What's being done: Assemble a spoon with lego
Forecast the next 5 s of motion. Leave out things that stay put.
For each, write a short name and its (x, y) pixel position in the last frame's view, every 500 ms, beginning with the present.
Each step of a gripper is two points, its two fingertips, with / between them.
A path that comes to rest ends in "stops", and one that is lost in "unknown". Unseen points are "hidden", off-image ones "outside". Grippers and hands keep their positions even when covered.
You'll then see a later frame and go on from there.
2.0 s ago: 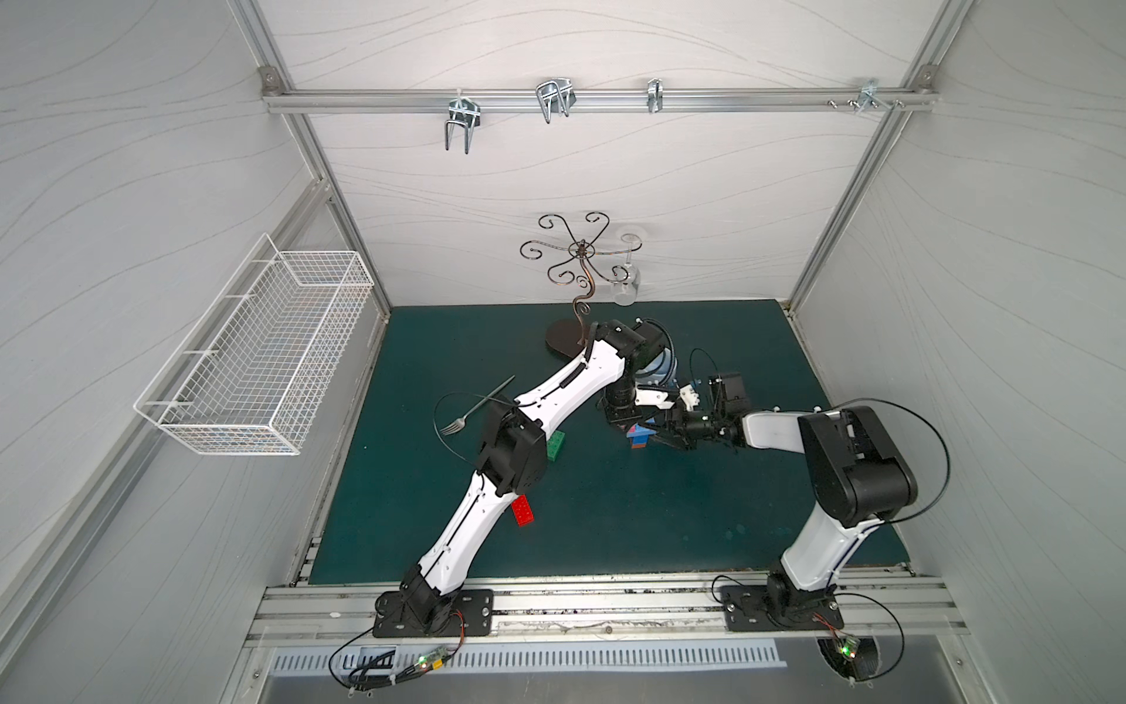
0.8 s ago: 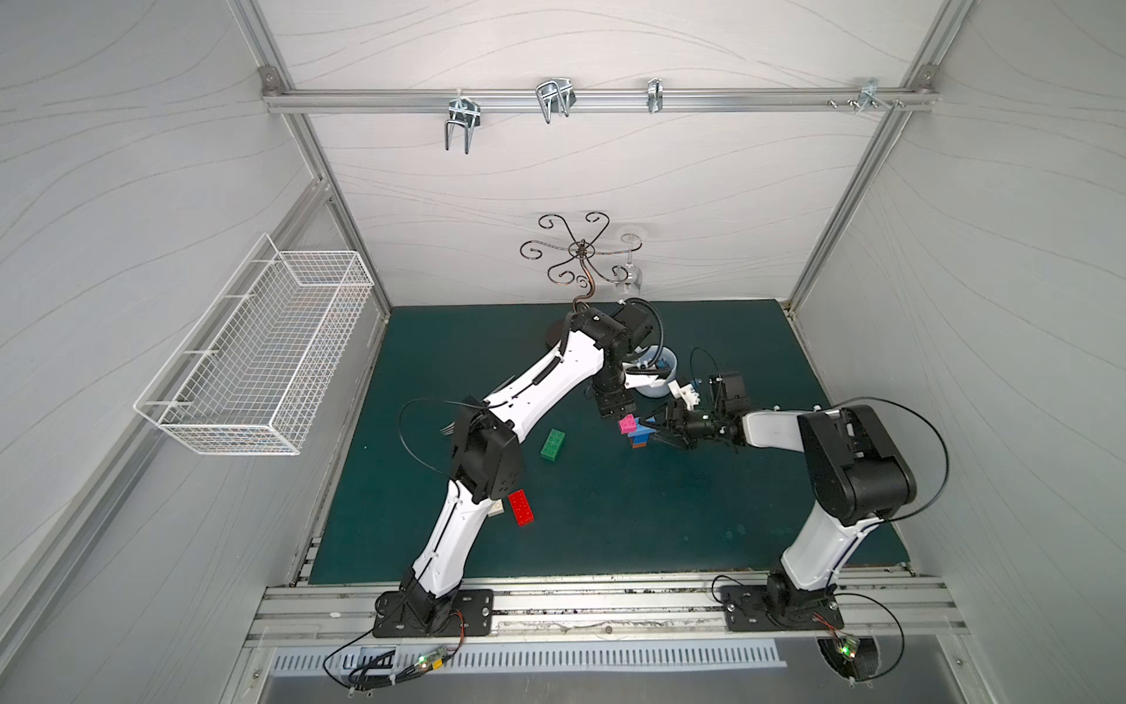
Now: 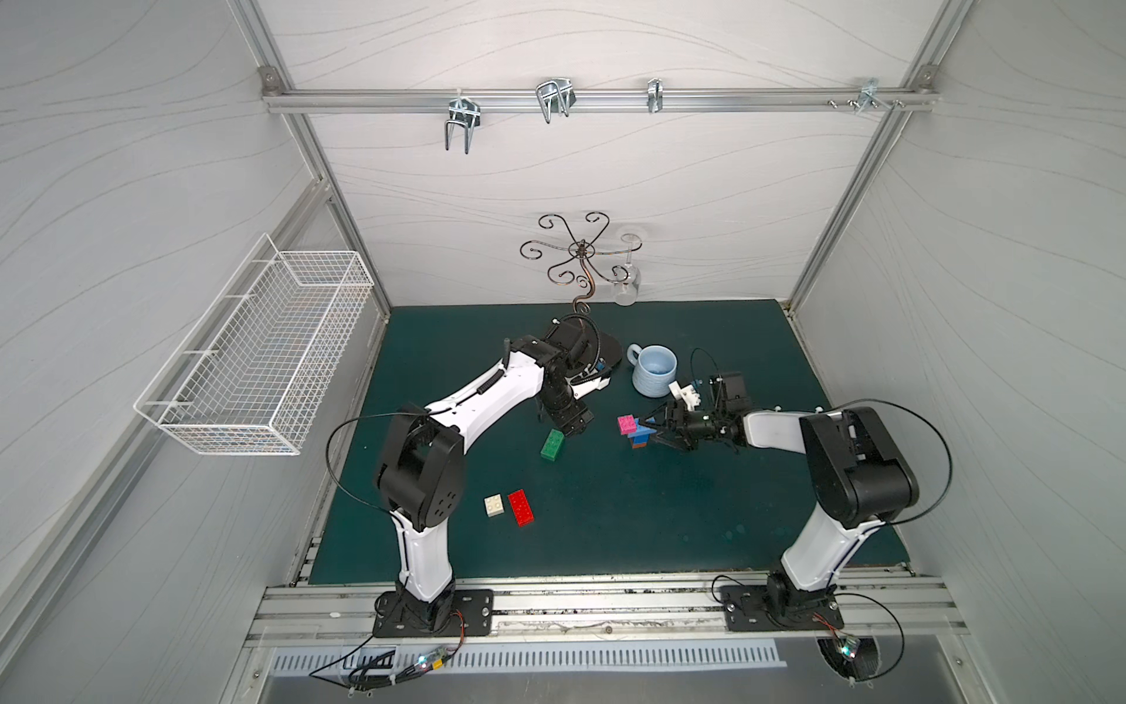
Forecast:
green lego brick: (552, 444) (552, 444) (552, 444) (567, 448) stops
left gripper: (574, 435)/(593, 421) (560, 454)/(577, 435) (565, 460)/(579, 441) (577, 462)/(588, 442) (597, 459)/(610, 438) (613, 448)/(625, 426) (616, 442)/(627, 420) (578, 443)/(587, 415) (522, 447)/(521, 413) (510, 458)/(507, 426) (505, 463)/(502, 431)
right gripper: (639, 421)/(651, 436) (640, 419)/(653, 436) (649, 416)/(663, 434) (657, 409)/(673, 425) (660, 407)/(678, 421) (663, 407)/(680, 421) (663, 407)/(681, 421) (641, 414)/(656, 430) (591, 428)/(605, 451) (563, 433)/(575, 454) (546, 438)/(560, 459)

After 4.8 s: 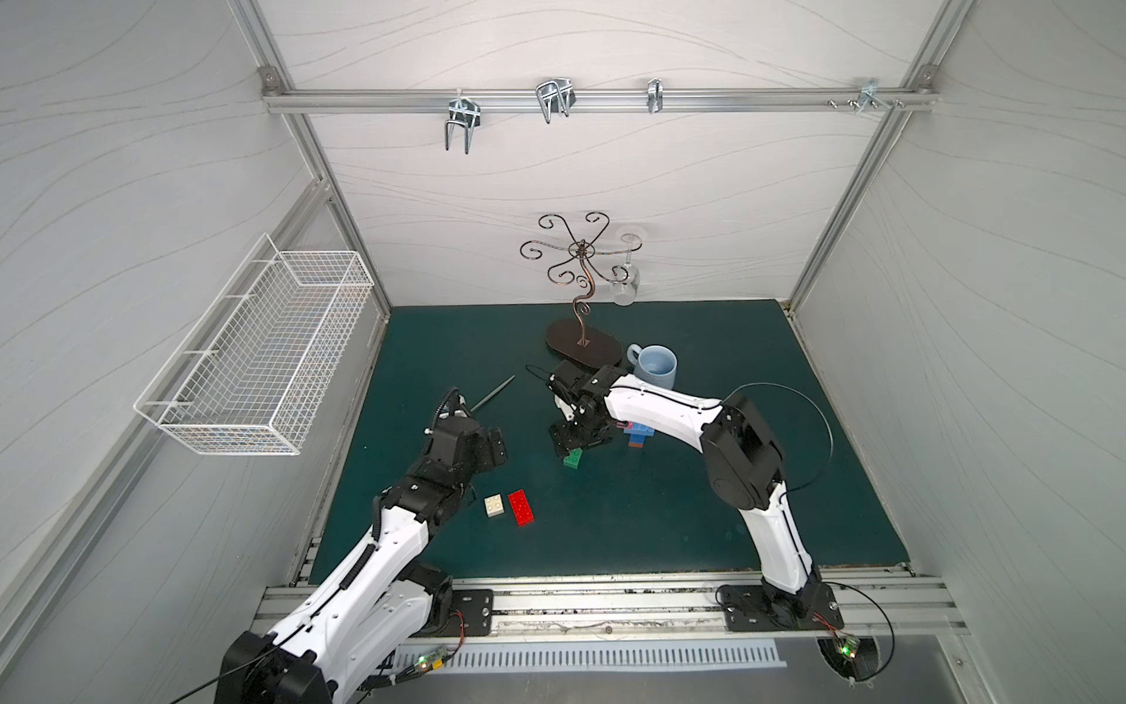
green lego brick: (574, 452) (566, 454) (565, 454) (572, 451) (575, 450) (575, 449) hidden hidden (688, 403) (679, 409) (672, 414)
left gripper: (505, 463)/(501, 429) (506, 464)/(503, 432) (507, 465)/(503, 433) (507, 465)/(503, 433) (508, 465)/(504, 433) (511, 463)/(507, 430) (530, 464)/(529, 429) (573, 463)/(576, 430) (619, 451)/(625, 422) stops
right gripper: (551, 435)/(563, 456) (539, 444)/(556, 463) (539, 445)/(557, 463) (560, 455)/(579, 450) (566, 458)/(585, 447) (565, 451)/(583, 442) (600, 425)/(615, 419) (663, 402)/(677, 398) (683, 407)/(697, 403) (674, 412)/(688, 407) (667, 417)/(681, 412)

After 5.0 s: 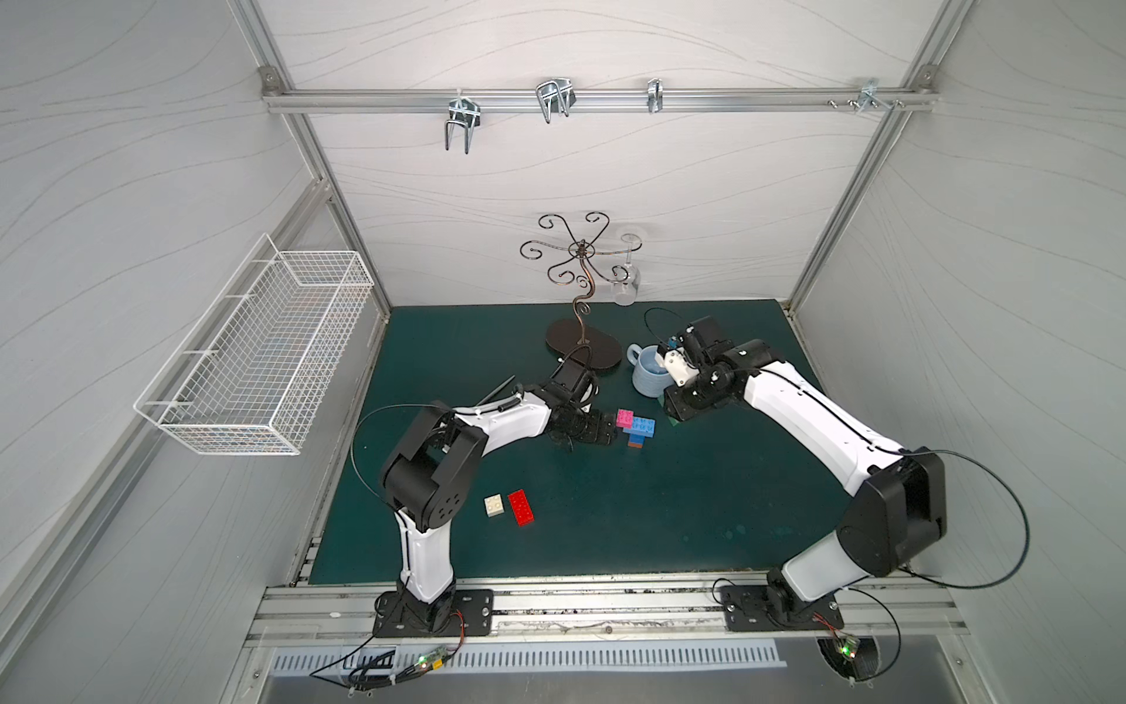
left gripper: (616, 444)/(619, 417) (617, 440)/(619, 414) (614, 436)/(616, 412) (605, 434)/(607, 407) (592, 436)/(594, 408) (587, 446)/(588, 418) (590, 452)/(592, 424) (595, 456)/(599, 427) (602, 459)/(605, 433) (614, 453)/(618, 429) (623, 449)/(626, 424)

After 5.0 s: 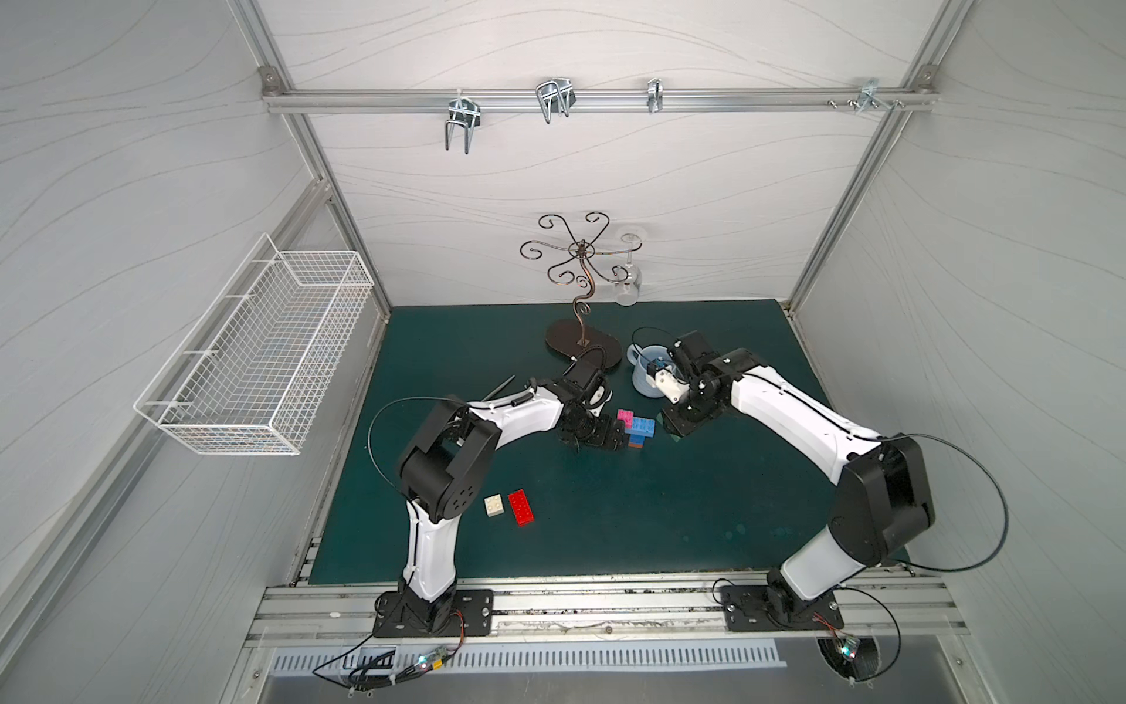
green lego brick: (670, 426) (666, 427) (654, 424) (646, 423) stops
left gripper: (623, 449)/(626, 424) (620, 445)/(622, 421) (611, 447)/(615, 422) (598, 449)/(602, 425) (590, 452)/(594, 427) stops
right gripper: (665, 429)/(679, 424) (661, 431)/(675, 424) (649, 427)/(663, 420) (641, 427)/(654, 419) stops

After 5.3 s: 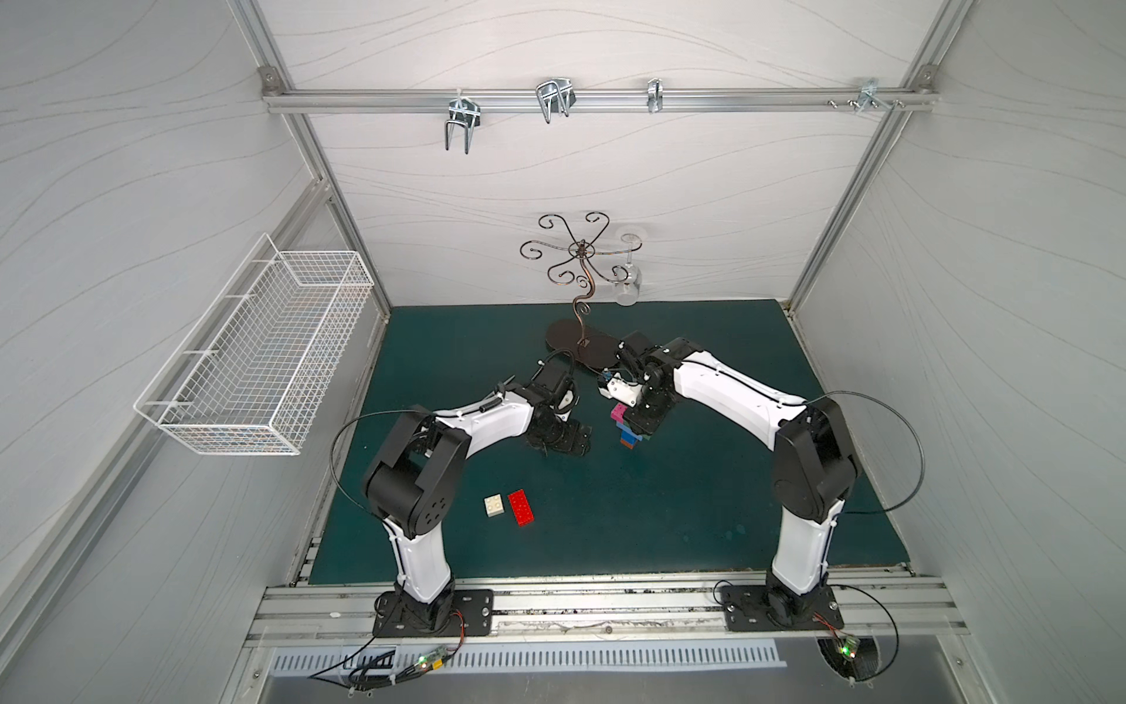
left gripper: (588, 456)/(591, 429) (588, 456)/(591, 429) (588, 456)/(591, 429) (583, 457)/(588, 429) (575, 458)/(582, 428) (560, 477)/(562, 444) (564, 504)/(561, 473) (551, 493)/(545, 465) (505, 463)/(491, 440) (496, 459)/(480, 436) (496, 461)/(480, 438)
right gripper: (633, 429)/(646, 419) (633, 429)/(646, 419) (633, 429)/(646, 419) (632, 430)/(648, 420) (630, 431)/(651, 421) (628, 411)/(654, 420) (626, 408)/(653, 418) (605, 419)/(631, 432) (552, 450)/(576, 468) (537, 470)/(560, 480) (531, 488)/(553, 487)

